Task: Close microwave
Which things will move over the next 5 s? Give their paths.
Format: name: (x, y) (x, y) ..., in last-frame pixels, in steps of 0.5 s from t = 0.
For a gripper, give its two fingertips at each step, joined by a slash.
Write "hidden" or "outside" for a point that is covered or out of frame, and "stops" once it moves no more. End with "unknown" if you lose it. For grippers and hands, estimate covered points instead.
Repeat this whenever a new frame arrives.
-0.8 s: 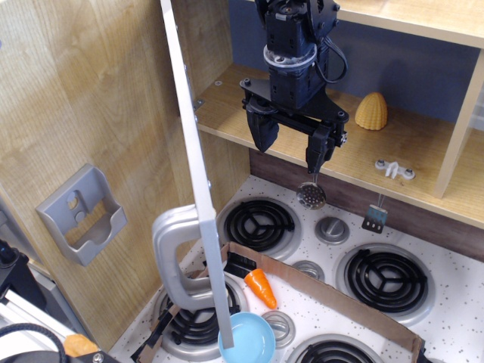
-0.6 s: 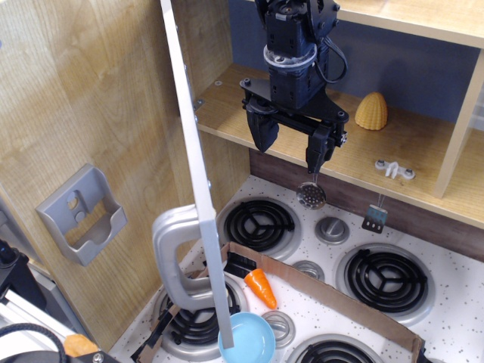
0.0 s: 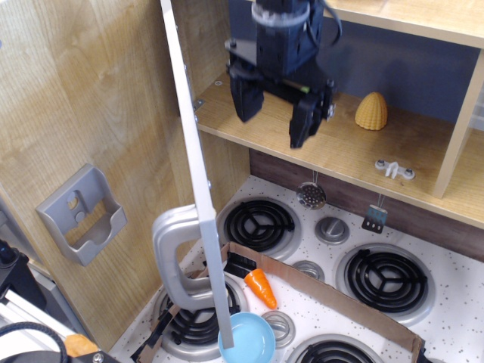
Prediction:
gray microwave door: (196, 168) (196, 168) (196, 168) (196, 168) (197, 168) (200, 168) (233, 155) (272, 139) (296, 120) (309, 103) (313, 94)
black robot gripper: (245, 120)/(296, 147) (213, 66)/(269, 94) (183, 30)/(242, 60) (138, 47)/(194, 82) (105, 78)/(157, 114) (108, 97)/(157, 131) (150, 96)/(199, 125) (202, 88)/(251, 113) (242, 77)/(291, 100) (269, 63)/(317, 86) (281, 56)/(328, 79)

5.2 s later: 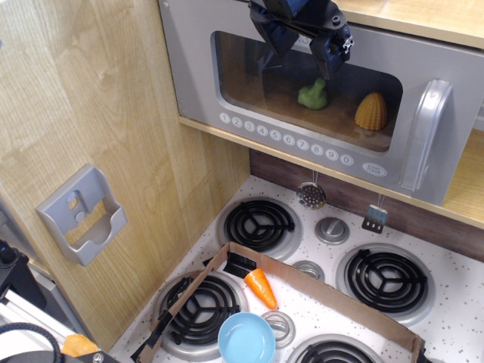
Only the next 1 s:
black robot gripper: (281, 57)/(328, 79) (274, 61)/(323, 85) (267, 66)/(318, 91)

